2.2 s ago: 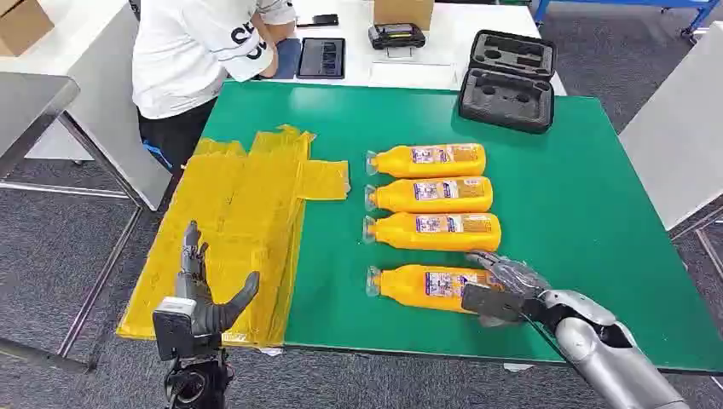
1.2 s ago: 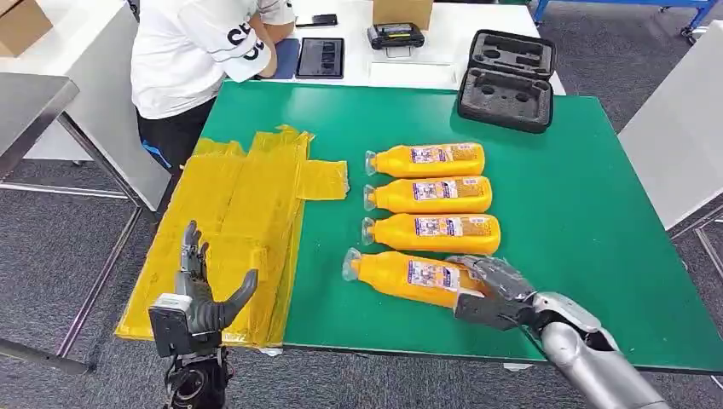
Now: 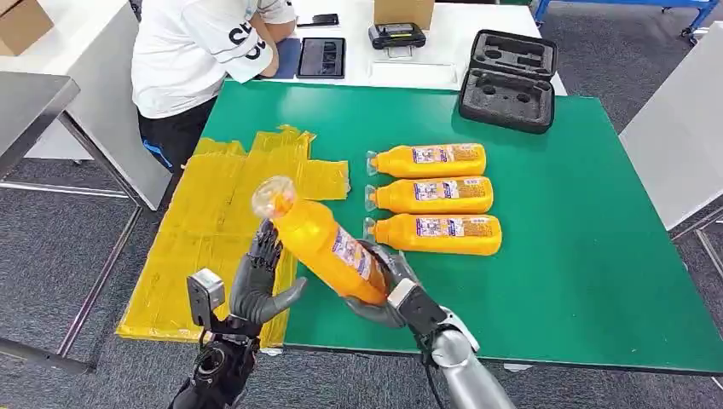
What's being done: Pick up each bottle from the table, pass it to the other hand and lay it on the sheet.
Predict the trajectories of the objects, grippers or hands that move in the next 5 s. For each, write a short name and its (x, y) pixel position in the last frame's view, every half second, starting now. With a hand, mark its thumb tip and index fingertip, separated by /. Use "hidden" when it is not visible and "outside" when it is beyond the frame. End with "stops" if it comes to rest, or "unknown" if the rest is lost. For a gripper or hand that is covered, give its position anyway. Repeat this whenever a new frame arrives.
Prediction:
orange detergent bottle: (325, 245) (306, 250) (307, 263) (293, 272) (283, 281) (286, 286) (292, 290) (293, 291) (279, 274) (226, 233) (205, 200)
left robot hand: (303, 280)/(267, 220) (305, 286)/(275, 229) (303, 295)/(282, 240) (309, 305)/(296, 238) (304, 306)/(301, 233) (300, 305)/(298, 238) (308, 306)/(303, 256) (311, 312)/(304, 259) (294, 288)/(284, 237) (255, 245)/(232, 199) (232, 217)/(202, 171)
right robot hand: (345, 299)/(360, 241) (328, 307)/(342, 253) (332, 317)/(340, 261) (323, 324)/(328, 266) (315, 332)/(317, 273) (318, 337)/(319, 278) (320, 340)/(321, 279) (316, 342)/(311, 261) (342, 304)/(324, 238) (376, 288)/(345, 227) (415, 277)/(390, 202)

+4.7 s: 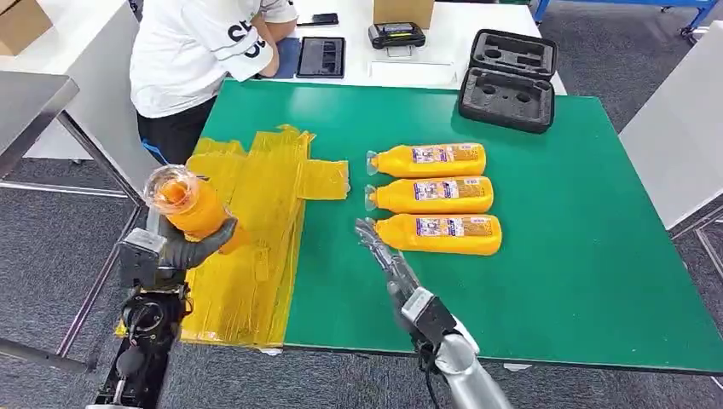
orange detergent bottle: (197, 211) (210, 192) (228, 253) (226, 256) (222, 256) stops
left robot hand: (234, 223)/(203, 179) (230, 214)/(201, 166) (232, 282)/(251, 233) (232, 285)/(257, 241) (230, 285)/(254, 243) (229, 284)/(258, 237) (229, 284)/(259, 233) (228, 284)/(260, 230) (227, 285)/(262, 229) (233, 287)/(259, 228) (243, 249)/(228, 164)
right robot hand: (391, 287)/(357, 225) (432, 271)/(412, 188) (459, 282)/(448, 190) (464, 282)/(455, 193) (463, 282)/(455, 188) (461, 281)/(453, 187) (463, 279)/(461, 186) (466, 277)/(470, 184) (469, 276)/(478, 184) (471, 278)/(481, 190) (464, 284)/(462, 200)

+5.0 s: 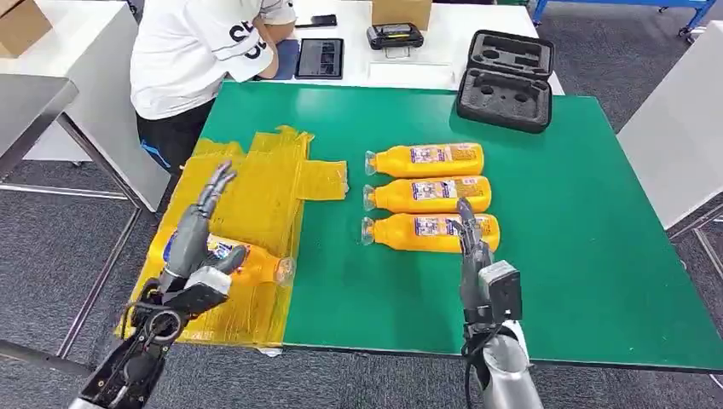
orange detergent bottle: (436, 233) (436, 233) (436, 233) (436, 233) (436, 233) (436, 233) (435, 234) (435, 233) (434, 235) (415, 229) (391, 222)
left robot hand: (243, 249)/(228, 164) (237, 248)/(183, 181) (245, 244)/(174, 188) (242, 244)/(171, 190) (239, 244)/(168, 192) (239, 247)/(170, 196) (239, 249)/(171, 199) (241, 250)/(175, 202) stops
right robot hand: (464, 284)/(462, 200) (431, 240)/(458, 176) (430, 228)/(447, 164) (417, 245)/(421, 182) (423, 255)/(425, 192) (436, 257)/(439, 195) (450, 259)/(452, 197) (462, 269)/(460, 210) (463, 274)/(464, 221) (446, 272)/(449, 218) (426, 268)/(430, 212)

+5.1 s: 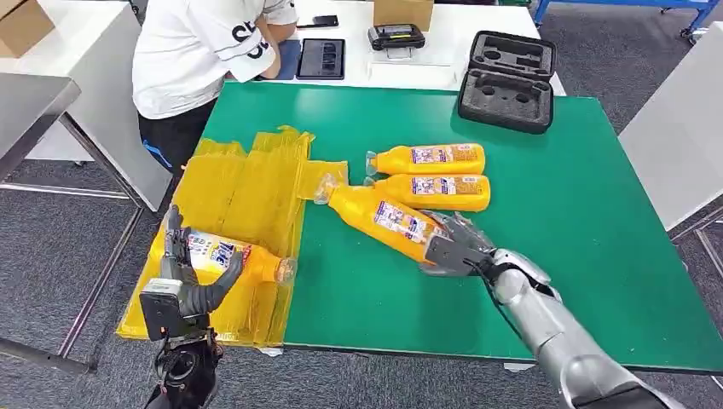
orange detergent bottle: (386, 220) (379, 206) (353, 219) (316, 238) (307, 250) (298, 262) (291, 271) (288, 277) stops
left robot hand: (238, 254)/(174, 207) (243, 264)/(203, 211) (267, 277)/(246, 217) (294, 282)/(275, 224) (304, 296)/(297, 229) (315, 311)/(320, 235) (313, 314)/(323, 238) (300, 309)/(314, 232) stops
right robot hand: (421, 268)/(426, 211) (402, 264)/(416, 206) (376, 278)/(391, 219) (346, 299)/(358, 236) (340, 312)/(350, 248) (333, 324)/(342, 260) (329, 330)/(336, 264) (328, 335)/(333, 270) stops

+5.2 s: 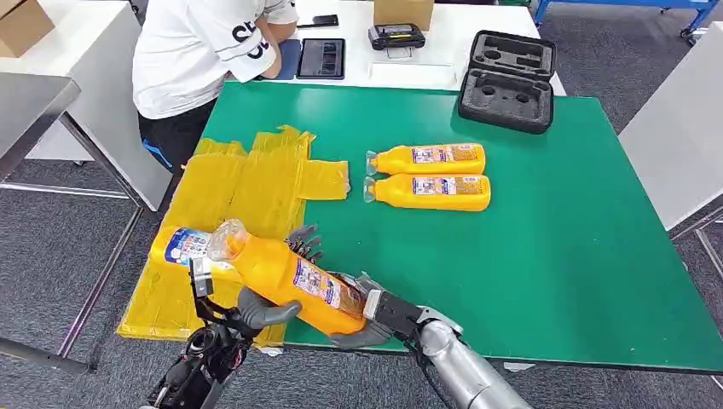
orange detergent bottle: (219, 254) (219, 254) (219, 254) hidden hidden hidden hidden (219, 254) (248, 195) (254, 133) (254, 133)
orange detergent bottle: (291, 281) (290, 285) (287, 284) (253, 272) (218, 260) (195, 255) (188, 260) (181, 264) (181, 290) (186, 288) (199, 267)
left robot hand: (299, 305)/(312, 228) (297, 310)/(299, 253) (296, 306)/(295, 250) (266, 296)/(254, 236) (237, 286)/(214, 223) (217, 281)/(188, 217) (213, 283)/(182, 222) (208, 285)/(176, 227) (187, 321)/(180, 251) (186, 318)/(188, 252) (192, 296)/(205, 239)
right robot hand: (331, 338)/(334, 272) (332, 341)/(331, 276) (334, 336)/(327, 256) (361, 310)/(346, 238) (388, 284)/(365, 219) (404, 268)/(384, 204) (404, 266)/(405, 193) (403, 264)/(425, 183) (396, 263)/(425, 181) (395, 265)/(423, 185) (391, 270)/(417, 191)
human hand on the left: outside outside outside outside outside outside outside (185, 212)/(152, 232) (217, 169)/(203, 197) (216, 102)/(210, 122) (232, 73)/(229, 88)

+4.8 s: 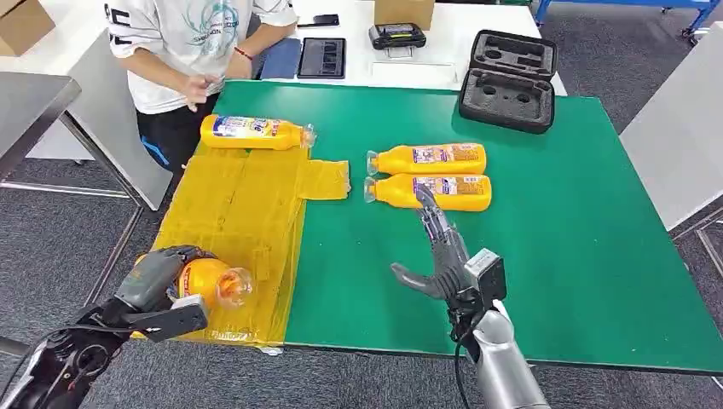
orange detergent bottle: (193, 279) (207, 249) (219, 233) (200, 210) (189, 218) (192, 224) (200, 230) (202, 237) stops
orange detergent bottle: (430, 191) (430, 191) (430, 191) (430, 191) (430, 191) (430, 191) (430, 191) (430, 191) (431, 223) (432, 302) (428, 294)
orange detergent bottle: (429, 160) (429, 160) (429, 160) (429, 160) (429, 160) (429, 160) (429, 160) (429, 160) (431, 181) (435, 234) (425, 232)
left robot hand: (188, 307)/(197, 250) (199, 279)/(217, 224) (215, 260)/(235, 210) (195, 237)/(215, 190) (185, 245)/(208, 199) (189, 251)/(212, 205) (197, 256)/(218, 210) (202, 264)/(222, 218) (205, 269)/(229, 221) (207, 269)/(238, 214) (207, 269)/(241, 215)
right robot hand: (393, 267)/(419, 188) (387, 276)/(415, 197) (392, 277)/(418, 199) (394, 278)/(421, 202) (394, 280)/(420, 204) (396, 281)/(421, 207) (398, 282)/(422, 210) (397, 283)/(420, 211) (393, 285)/(416, 212) (389, 288)/(412, 212) (387, 288)/(411, 214)
human hand on the left: (219, 79)/(207, 98) (251, 63)/(262, 72) (250, 63)/(261, 73) (247, 62)/(259, 72) (247, 62)/(259, 73) (247, 62)/(259, 73) (247, 62)/(259, 73) (320, 116)/(323, 139) (375, 191)/(376, 219) (378, 280)/(391, 296) (374, 271)/(389, 294)
human hand on the right: (224, 75)/(232, 84) (224, 70)/(228, 82) (224, 70)/(228, 82) (223, 70)/(227, 82) (224, 70)/(228, 82) (224, 70)/(228, 82) (224, 70)/(228, 82) (249, 55)/(259, 73) (303, 101)/(323, 114) (390, 243)/(425, 234) (374, 230)/(409, 229)

